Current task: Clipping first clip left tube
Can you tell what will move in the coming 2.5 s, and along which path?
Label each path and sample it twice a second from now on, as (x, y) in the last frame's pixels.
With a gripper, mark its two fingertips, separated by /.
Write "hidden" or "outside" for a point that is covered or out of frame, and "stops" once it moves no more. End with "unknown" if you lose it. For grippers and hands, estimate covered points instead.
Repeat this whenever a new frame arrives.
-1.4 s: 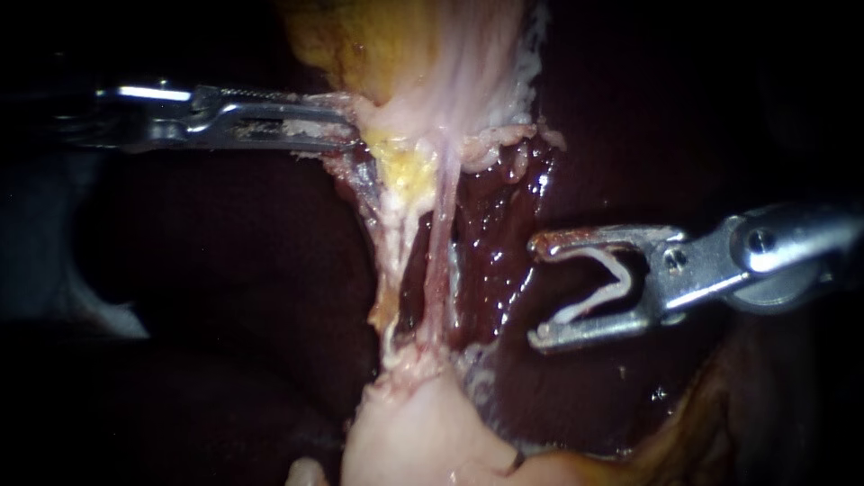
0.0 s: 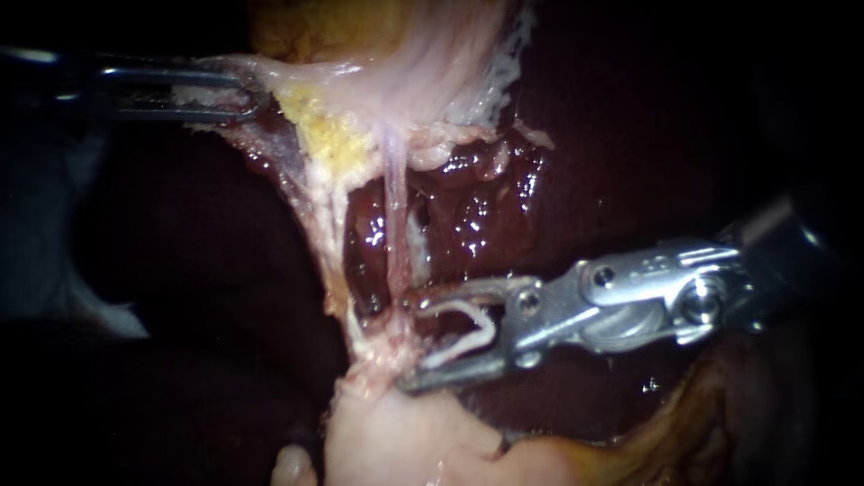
white surgical clip: (459, 332) (408, 336) (358, 340) (312, 356) (273, 382) (270, 375)
right gripper: (406, 302)/(400, 385) (359, 309)/(351, 386) (311, 315)/(302, 388) (270, 334)/(256, 399) (236, 364)/(218, 416) (229, 366)/(221, 382)

